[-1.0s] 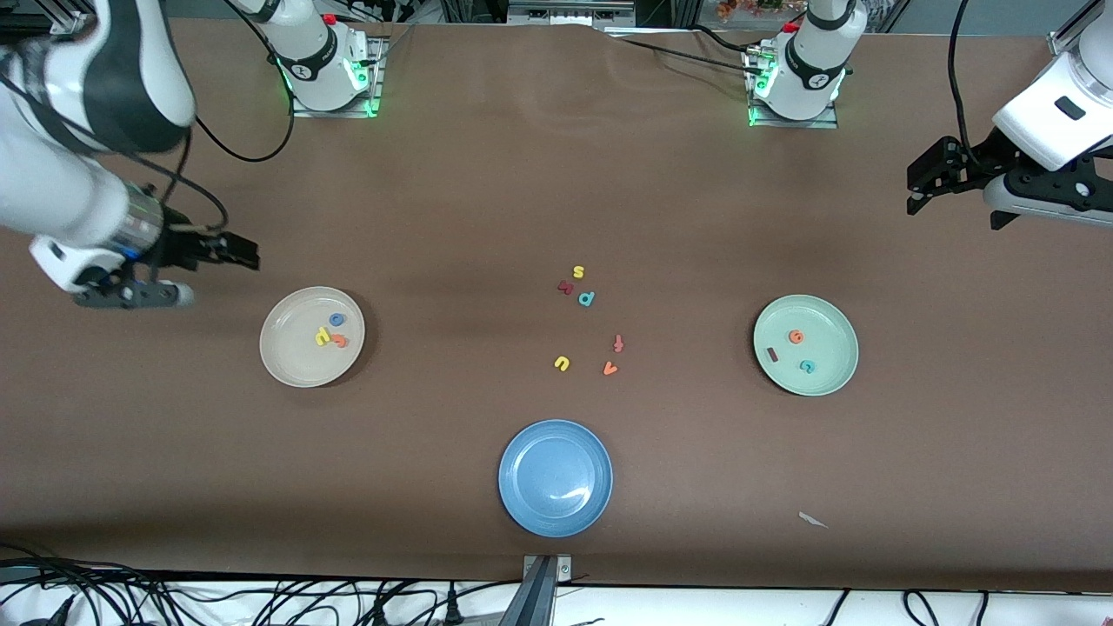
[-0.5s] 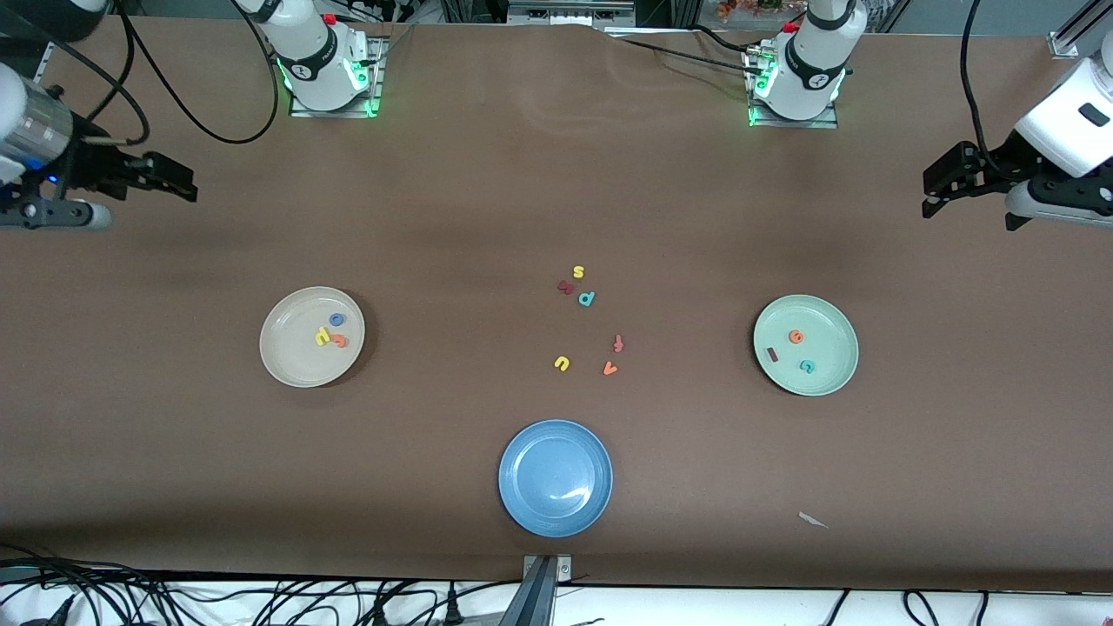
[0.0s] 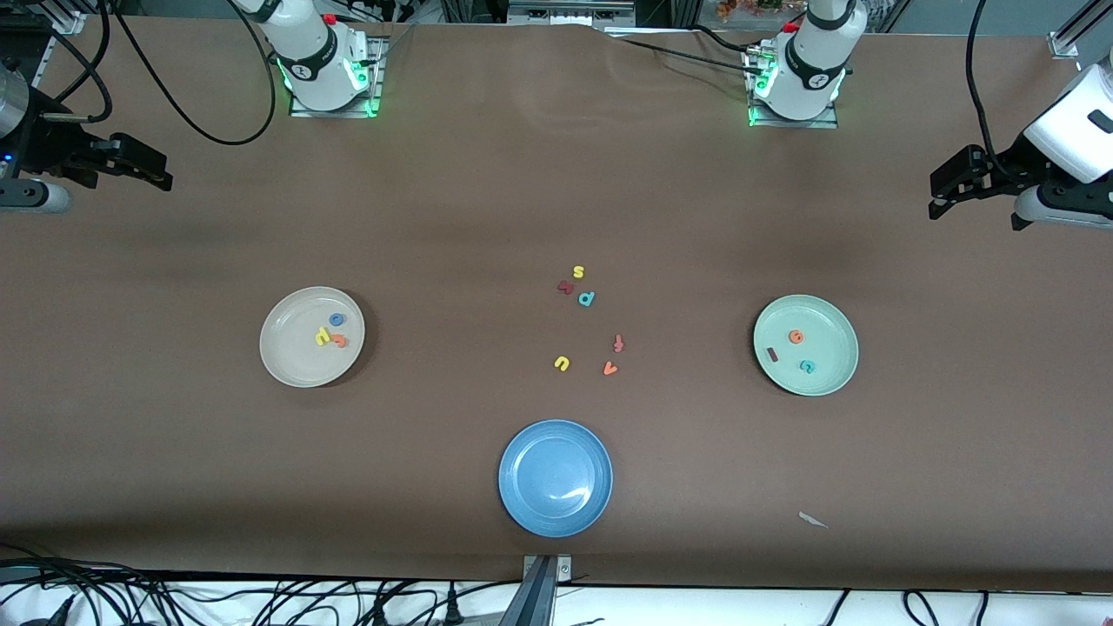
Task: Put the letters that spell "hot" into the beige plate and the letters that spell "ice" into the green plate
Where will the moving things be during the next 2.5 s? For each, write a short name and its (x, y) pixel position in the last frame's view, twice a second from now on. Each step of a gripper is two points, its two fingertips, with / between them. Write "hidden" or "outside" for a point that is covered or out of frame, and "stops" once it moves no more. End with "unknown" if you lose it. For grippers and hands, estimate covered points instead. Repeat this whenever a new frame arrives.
robot's right gripper: (99, 182)/(168, 185) (85, 197)/(156, 199) stops

